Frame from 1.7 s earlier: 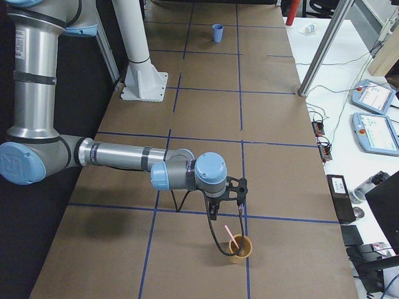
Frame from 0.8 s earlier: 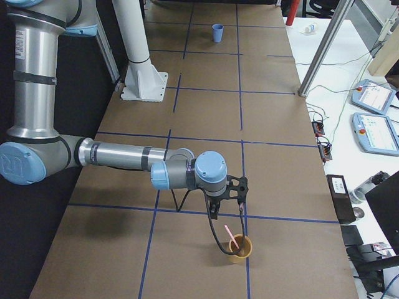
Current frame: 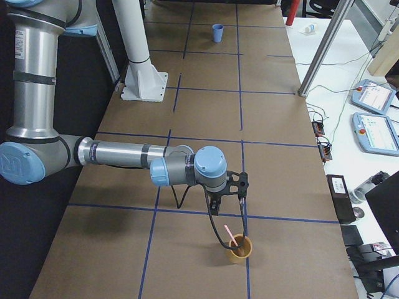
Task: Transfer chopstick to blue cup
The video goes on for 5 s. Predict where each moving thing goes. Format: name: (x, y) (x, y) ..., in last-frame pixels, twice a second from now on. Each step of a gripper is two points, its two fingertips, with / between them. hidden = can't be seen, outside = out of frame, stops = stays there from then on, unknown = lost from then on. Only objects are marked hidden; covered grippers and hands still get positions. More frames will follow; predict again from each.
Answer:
blue cup: (218, 33) (218, 33) (218, 33) (218, 33) (218, 33) (218, 33) (218, 39) (218, 48) (219, 58) (218, 71) (217, 82)
robot's left gripper: outside/(225, 4) (219, 14)/(220, 19) (214, 20)/(215, 25) (213, 23)/(214, 28) (214, 25)/(214, 30) (215, 29)/(215, 30) (216, 25)/(216, 25) (219, 25)/(220, 25) (217, 54)/(217, 54) (217, 72)/(217, 72) (215, 75)/(216, 77)

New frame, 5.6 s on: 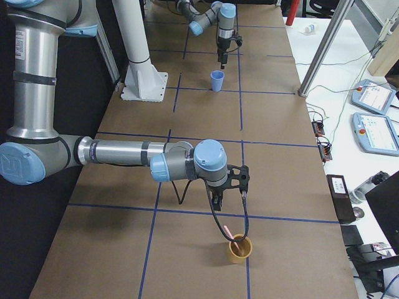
pink chopstick: (234, 241) (234, 241) (234, 241) (234, 241) (233, 241) (232, 242) (233, 240) (239, 235) (230, 202) (221, 169) (220, 130)
robot's left gripper: (220, 58)/(223, 65) (226, 33)/(228, 39) (226, 28)/(228, 35) (226, 28)/(228, 34) (226, 27)/(228, 33) (228, 22)/(230, 28) (228, 21)/(230, 27) (228, 20)/(230, 26) (228, 15)/(231, 21) (234, 2)/(235, 8) outside
robot's right gripper: (221, 182)/(219, 205) (227, 191)/(224, 214) (244, 203)/(241, 227) (241, 213)/(236, 237) (227, 221)/(222, 245) (224, 228)/(221, 240) (227, 231)/(227, 234) (230, 230)/(229, 232) (217, 204)/(216, 206) (199, 164)/(198, 166) (221, 99)/(221, 100)

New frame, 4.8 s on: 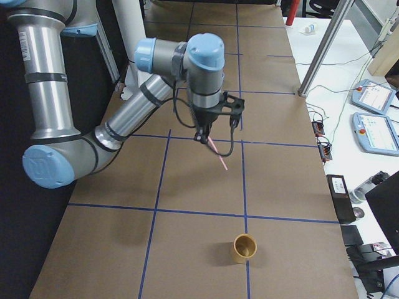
pink chopstick: (216, 153) (224, 106) (231, 62) (225, 61) (219, 60) (214, 64) (212, 70) stops
robot's left gripper: outside/(235, 3) outside outside outside stops
robot's right gripper: (209, 133)/(208, 135) (227, 72)/(227, 74) (223, 53)/(223, 54) (217, 42)/(216, 43) (212, 46)/(212, 47) (208, 53)/(208, 54) (208, 56)/(207, 59) (219, 52)/(216, 62) (223, 80)/(223, 93) (224, 124)/(226, 140) (223, 160)/(224, 180)

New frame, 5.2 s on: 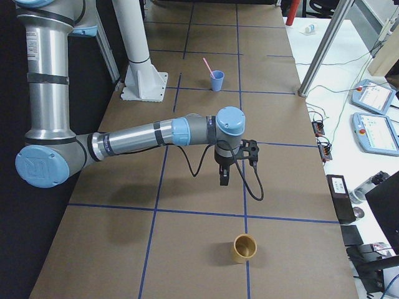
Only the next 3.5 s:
robot's right gripper: (222, 164)/(222, 185) (217, 174)/(216, 195) (215, 186)/(214, 208) (212, 191)/(209, 214) (214, 189)/(210, 211) stops

